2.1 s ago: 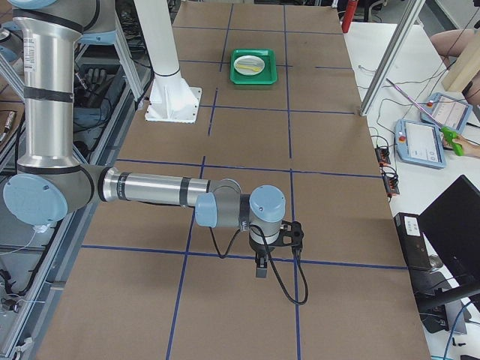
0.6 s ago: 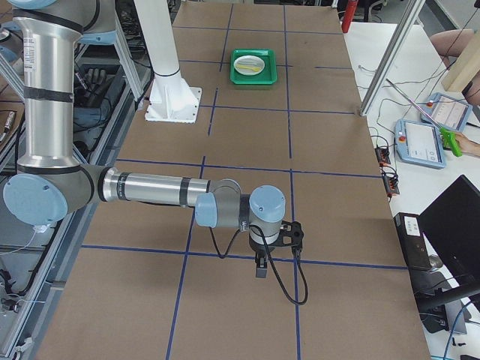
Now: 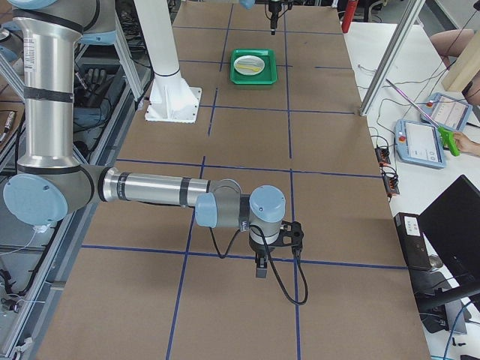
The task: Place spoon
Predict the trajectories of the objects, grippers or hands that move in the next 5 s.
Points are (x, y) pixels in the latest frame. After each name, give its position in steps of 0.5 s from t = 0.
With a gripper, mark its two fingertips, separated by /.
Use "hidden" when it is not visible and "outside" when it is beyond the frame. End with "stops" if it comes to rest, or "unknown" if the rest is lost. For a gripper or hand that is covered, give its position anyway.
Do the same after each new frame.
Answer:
robot's left gripper: (274, 31)/(272, 37) (263, 51)/(261, 57) (255, 62)/(253, 67) (251, 66)/(249, 70) (251, 67)/(248, 71) (250, 67)/(247, 72) (249, 68)/(247, 72) (248, 70)/(247, 72) (248, 68)/(248, 70) (253, 70)/(253, 72) (256, 79)/(256, 80)

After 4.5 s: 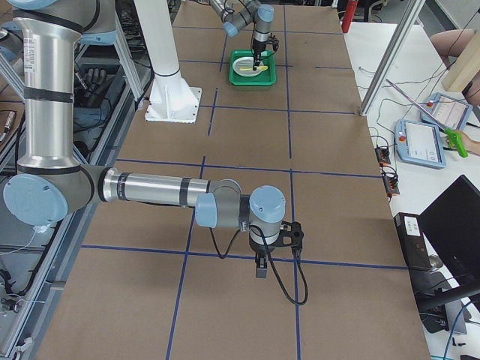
yellow plastic spoon: (254, 69) (255, 74) (256, 78) stops
robot's left gripper: (253, 71)/(253, 73) (256, 79)/(256, 80) (256, 78)/(256, 81) (274, 59)/(276, 64) (290, 28)/(291, 32) outside/(290, 1) outside outside outside stops

